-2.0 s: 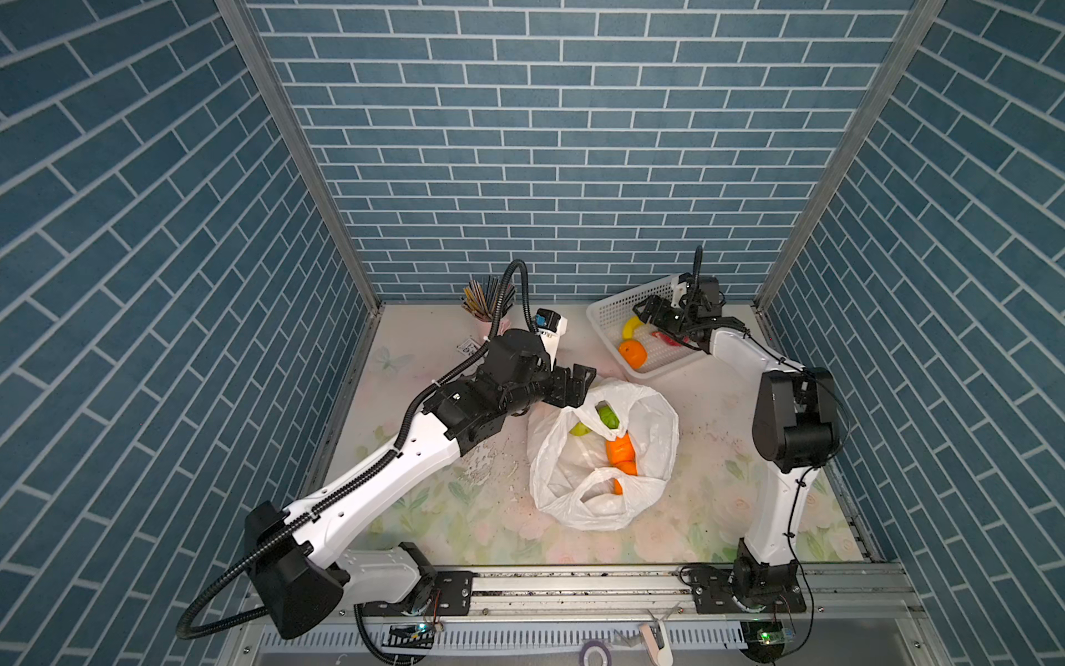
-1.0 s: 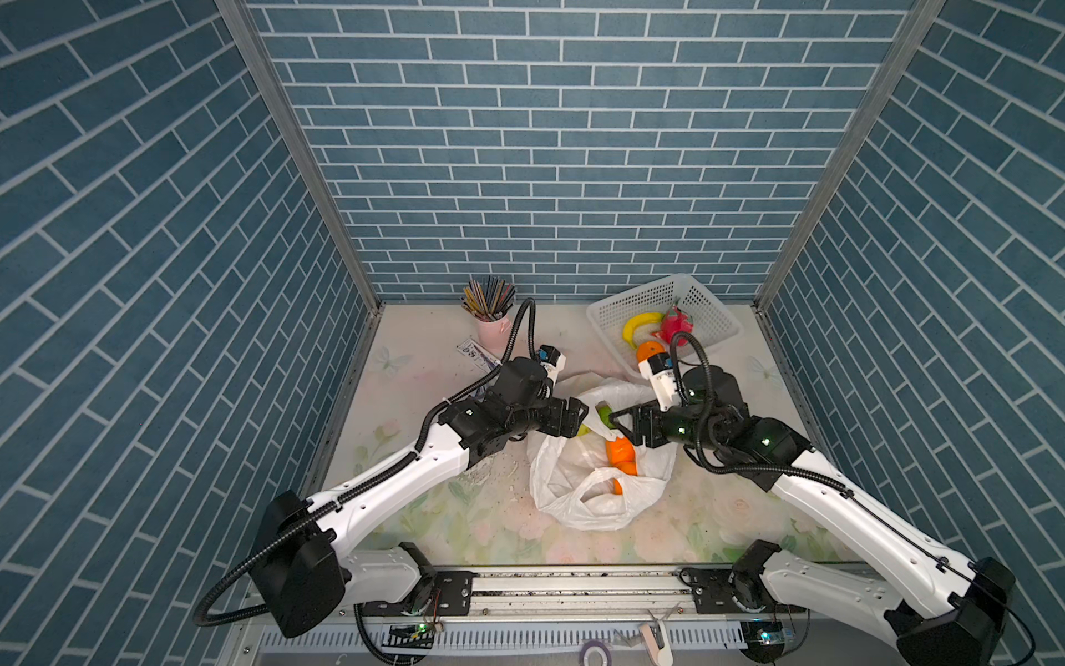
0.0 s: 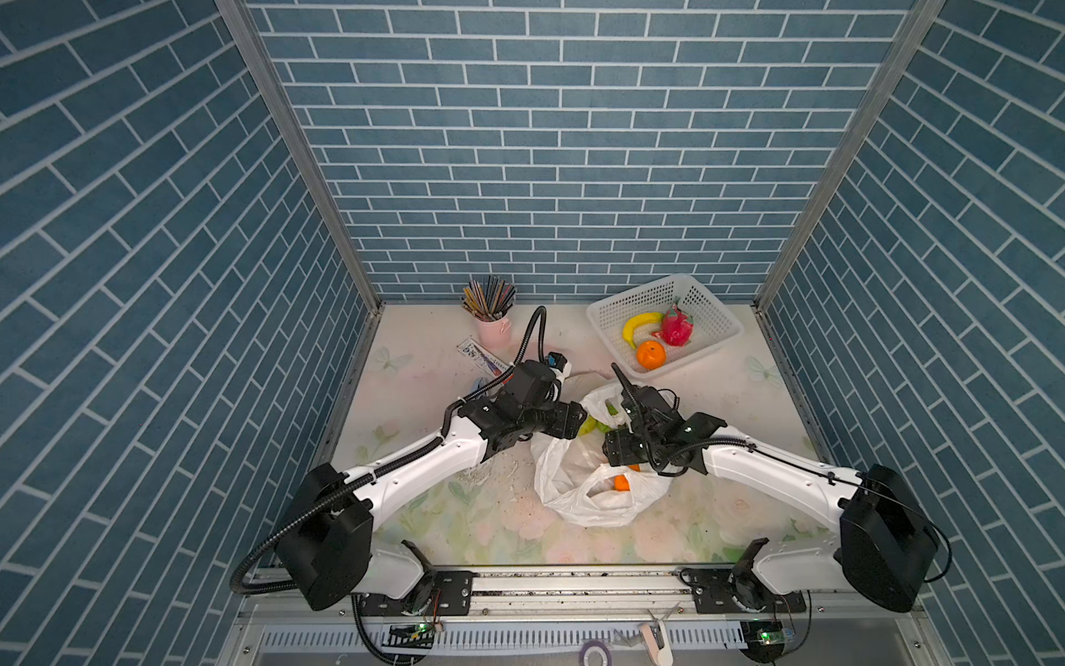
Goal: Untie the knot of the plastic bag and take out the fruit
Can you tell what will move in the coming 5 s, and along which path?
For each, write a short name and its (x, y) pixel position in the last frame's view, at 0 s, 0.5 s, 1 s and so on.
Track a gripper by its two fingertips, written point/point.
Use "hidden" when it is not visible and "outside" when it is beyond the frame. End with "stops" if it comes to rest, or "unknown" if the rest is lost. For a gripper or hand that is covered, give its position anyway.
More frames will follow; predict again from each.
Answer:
orange: (621, 450) (618, 449) (611, 444) (615, 415) (642, 363) (661, 330) (644, 332) (627, 335) (627, 346) stops
right gripper: (606, 438)/(611, 461) (602, 435)/(608, 458) (601, 432)/(609, 456) (609, 409)/(622, 436) (639, 359)/(653, 386) (658, 323)/(669, 346) (640, 323)/(653, 343) (622, 323)/(636, 340) (635, 324)/(648, 346) (633, 338)/(646, 362) (610, 370)/(621, 393)

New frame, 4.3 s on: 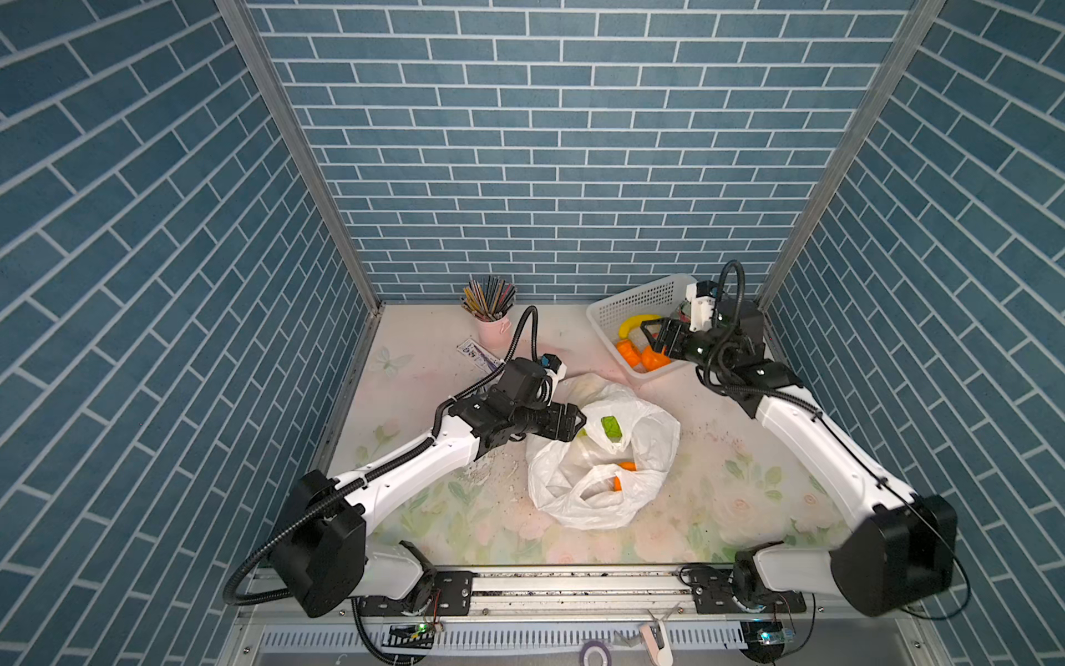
yellow-green pear: (584, 428) (582, 423) (581, 418) (579, 413) (576, 414) (577, 418) (578, 424) (589, 438) (627, 390) (660, 340) (668, 308)
left gripper: (586, 416)/(581, 428) (581, 406)/(576, 418) (577, 396)/(572, 408) (572, 386)/(567, 398) (558, 389)/(554, 400) (555, 390)/(550, 401) (561, 392)/(556, 402) (564, 393)/(559, 403) (564, 378)/(557, 395) (576, 377)/(567, 394) (603, 365)/(594, 380)
right gripper: (642, 325)/(656, 350) (620, 357)/(631, 381) (597, 389)/(606, 412) (574, 421)/(581, 443) (566, 414)/(571, 437) (567, 416)/(573, 439) (568, 427)/(578, 448) (575, 440)/(591, 462) (609, 388)/(627, 420) (641, 337)/(655, 361) (652, 304)/(664, 323)

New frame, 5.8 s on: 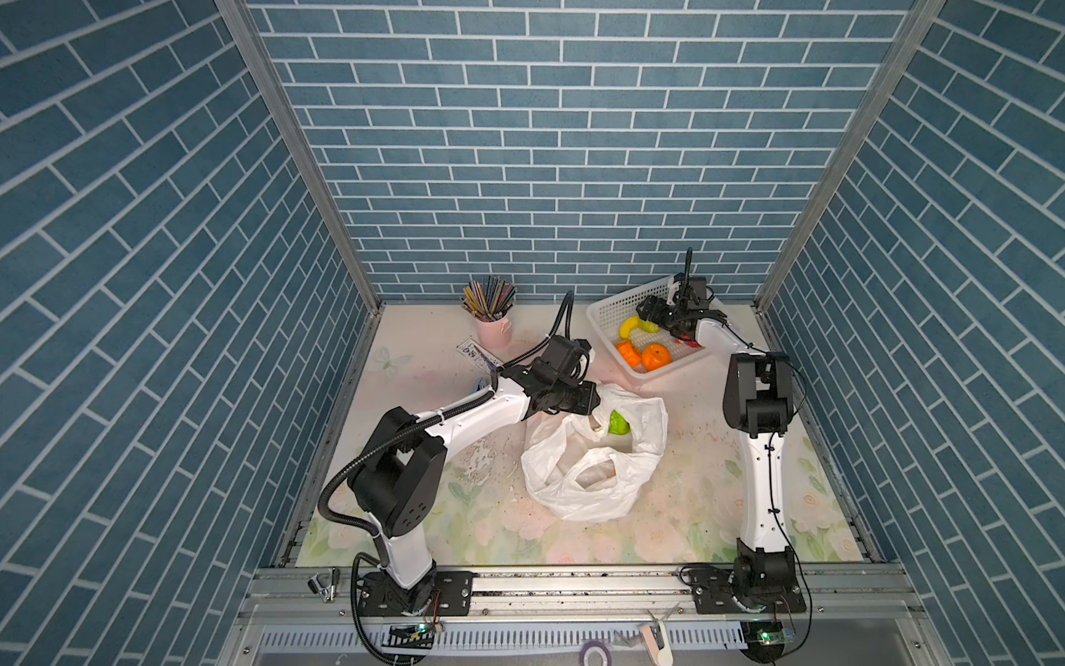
bright green round fruit: (617, 421) (617, 421) (617, 421) (617, 421) (617, 420) hidden (607, 413) (614, 412) (617, 413) (642, 374) (667, 329)
yellow fruit: hidden hidden hidden (594, 401) (588, 400) (584, 400) (584, 400) (590, 400) (597, 401) (592, 411) (569, 417)
left gripper: (599, 400)/(594, 410) (599, 392)/(594, 404) (585, 404)/(580, 416) (580, 393)/(575, 406) (581, 387)/(576, 399) (577, 390)/(572, 402) (572, 393)/(567, 405) (573, 393)/(568, 405) (573, 398)/(568, 410) (561, 413)/(556, 425) (525, 424)/(520, 436)
right gripper: (637, 308)/(652, 325) (641, 310)/(656, 330) (622, 362)/(640, 390) (599, 426)/(618, 455) (592, 426)/(602, 451) (593, 409)/(596, 433) (596, 413)/(599, 438) (600, 425)/(613, 447) (598, 424)/(622, 449) (620, 382)/(642, 413) (647, 333)/(661, 357)

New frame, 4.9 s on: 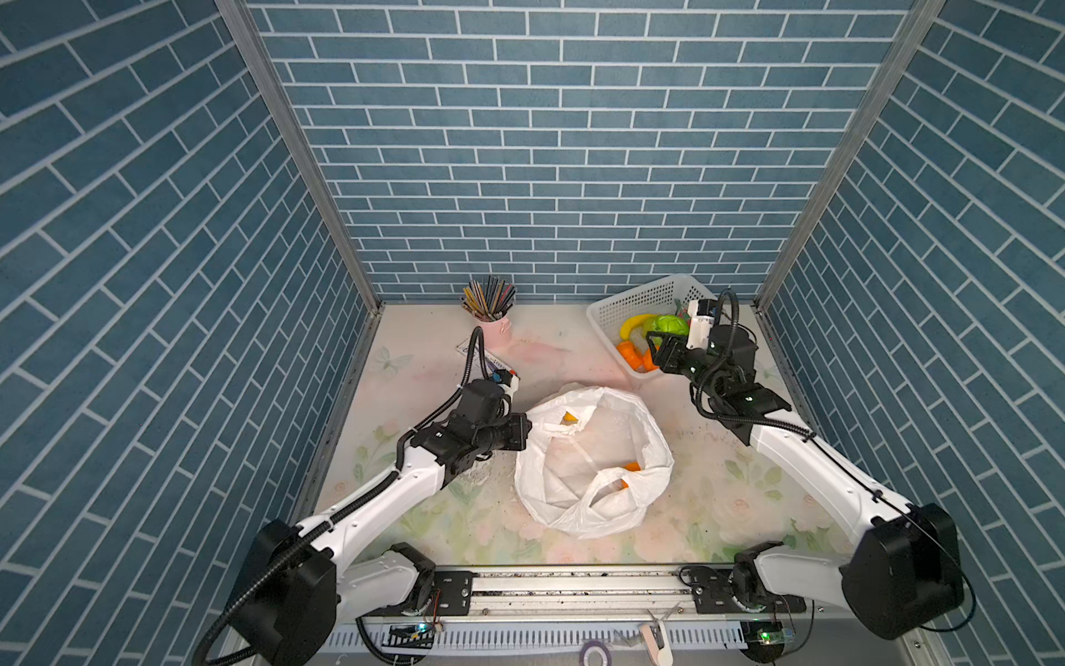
white plastic bag: (592, 460) (579, 461) (575, 459) (576, 457) (576, 456) (576, 456) (576, 456) (574, 455) (571, 448) (563, 445) (562, 443)
bright green round fruit: (669, 331) (655, 325) (632, 327) (618, 327) stops
yellow fruit: (571, 418) (563, 414) (555, 413) (551, 413) (551, 413) (551, 413) (551, 413) (549, 410) (546, 405) hidden hidden
left gripper: (532, 425)/(527, 436) (505, 422)/(501, 433) (505, 417)/(501, 429) (511, 411)/(507, 425) (517, 410)/(510, 425) (520, 410)/(512, 425) (515, 409)/(510, 422) (512, 407)/(507, 419) (511, 401)/(506, 414) stops
right gripper: (647, 335)/(661, 361) (638, 328)/(653, 346) (618, 326)/(634, 341) (616, 318)/(632, 333) (618, 328)/(634, 349) (584, 389)/(610, 416) (553, 449)/(580, 469) (533, 445)/(553, 464) (526, 424)/(534, 449) (514, 421)/(520, 446) (511, 420)/(518, 443)

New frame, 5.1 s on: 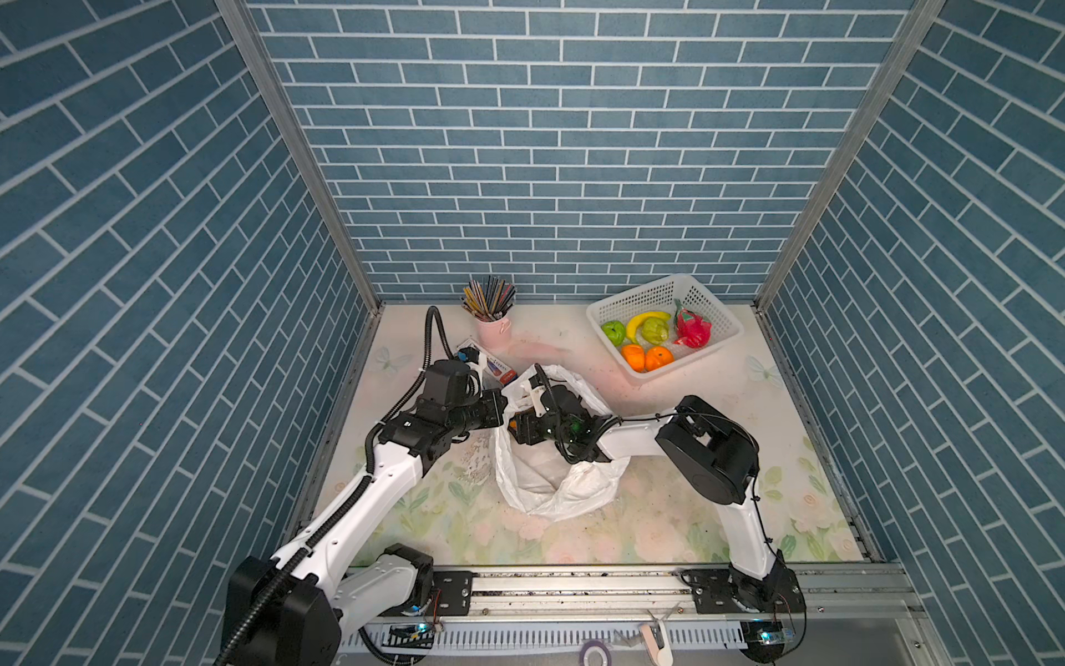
white plastic bag: (562, 443) (571, 453) stops
orange: (519, 426) (531, 435) (539, 437) (542, 428) (556, 400) (584, 350) (615, 333) (645, 316) (676, 300) stops
left gripper: (508, 400)/(504, 413) (508, 401)/(504, 414) (509, 401)/(504, 415) (510, 402)/(505, 415) (515, 401)/(509, 416) (526, 395)/(516, 415) (555, 388)/(542, 410) (584, 381)/(568, 406) (612, 375)/(594, 401) (611, 371)/(592, 398) (599, 368)/(586, 395)
right gripper: (511, 420)/(519, 443) (520, 438)/(536, 459) (527, 448)/(548, 470) (530, 441)/(555, 466) (545, 412)/(569, 441) (571, 361)/(591, 393) (603, 341)/(621, 368) (635, 321)/(651, 343) (667, 301)/(681, 318) (656, 296)/(669, 315) (664, 306)/(677, 321)

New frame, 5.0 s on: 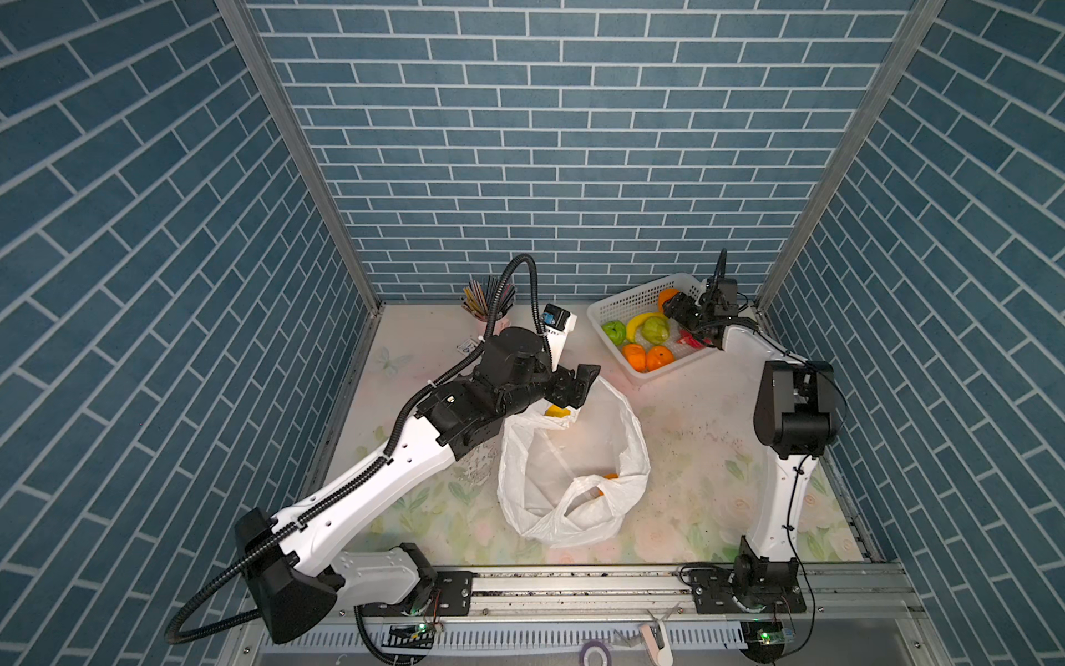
white plastic bag: (572, 461) (572, 461) (572, 461) (572, 461) (572, 461) (575, 461) (577, 461) (575, 459) (571, 455) (564, 447) (559, 443)
left gripper: (599, 368)/(586, 395) (567, 382)/(557, 408) (556, 398)/(546, 423) (548, 405)/(539, 425) (541, 405)/(534, 421) (542, 399)/(536, 415) (544, 393)/(538, 408) (546, 394)/(539, 409) (545, 396)/(536, 411) (537, 398)/(527, 414) (532, 400)/(522, 416)
right gripper: (664, 306)/(677, 321) (660, 316)/(673, 341) (621, 373)/(646, 406) (561, 445)/(594, 473) (557, 463)/(579, 488) (555, 460)/(573, 485) (553, 458)/(567, 481) (548, 434)/(564, 453) (542, 420)/(558, 434) (533, 422)/(547, 429) (527, 423)/(541, 426)

